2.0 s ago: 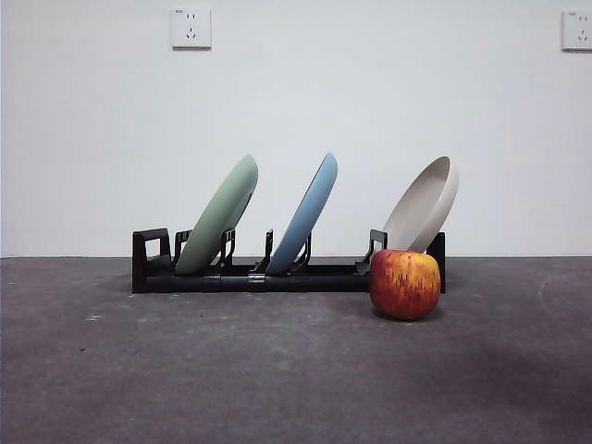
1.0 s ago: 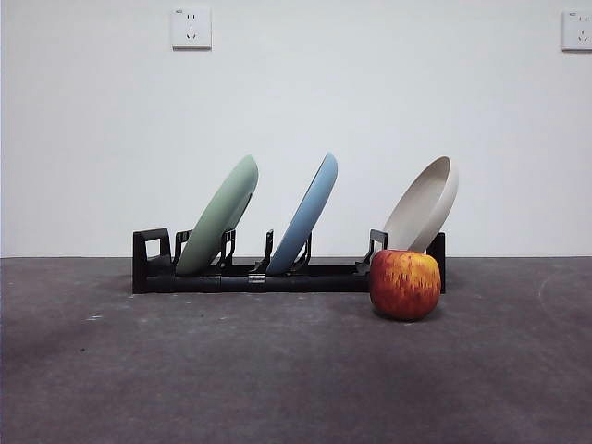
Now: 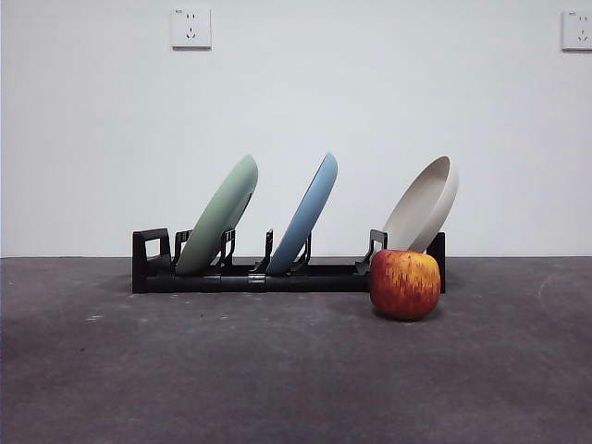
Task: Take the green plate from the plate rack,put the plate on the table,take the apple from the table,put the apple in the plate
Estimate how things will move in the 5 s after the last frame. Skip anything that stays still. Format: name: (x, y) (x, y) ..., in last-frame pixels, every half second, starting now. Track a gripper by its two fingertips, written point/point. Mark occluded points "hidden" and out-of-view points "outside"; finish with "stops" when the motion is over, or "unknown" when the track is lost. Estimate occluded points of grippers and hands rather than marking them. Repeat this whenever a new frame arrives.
green plate: (217, 215) (217, 215) (217, 215) (217, 215) (217, 215) (221, 207) (198, 83) (174, 50) (220, 225) (250, 312) (249, 334)
left gripper: outside outside (183, 89)/(234, 56) (215, 177)/(267, 168) (215, 201)/(265, 201) (226, 183)/(242, 187) (199, 37)/(215, 42) (179, 1)/(193, 4) (223, 229)/(237, 232) (248, 327)/(252, 305) (223, 360)/(259, 339)

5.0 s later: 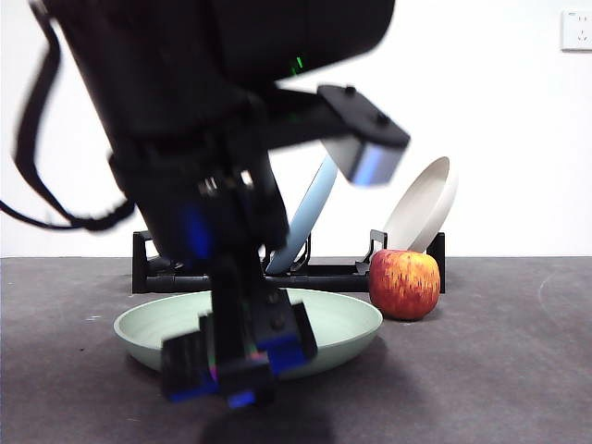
red-yellow apple: (405, 284) (405, 284) (405, 284) (405, 284) (406, 285) (331, 238) (293, 285) (293, 299) stops
right gripper: outside (467, 44)/(540, 108) (367, 215)/(442, 222) (362, 294)/(442, 291) (369, 292)/(440, 286) (288, 246)/(366, 239) (248, 300)/(331, 279) (231, 308)/(332, 282) (319, 126)/(411, 147) (495, 0)/(558, 39) outside

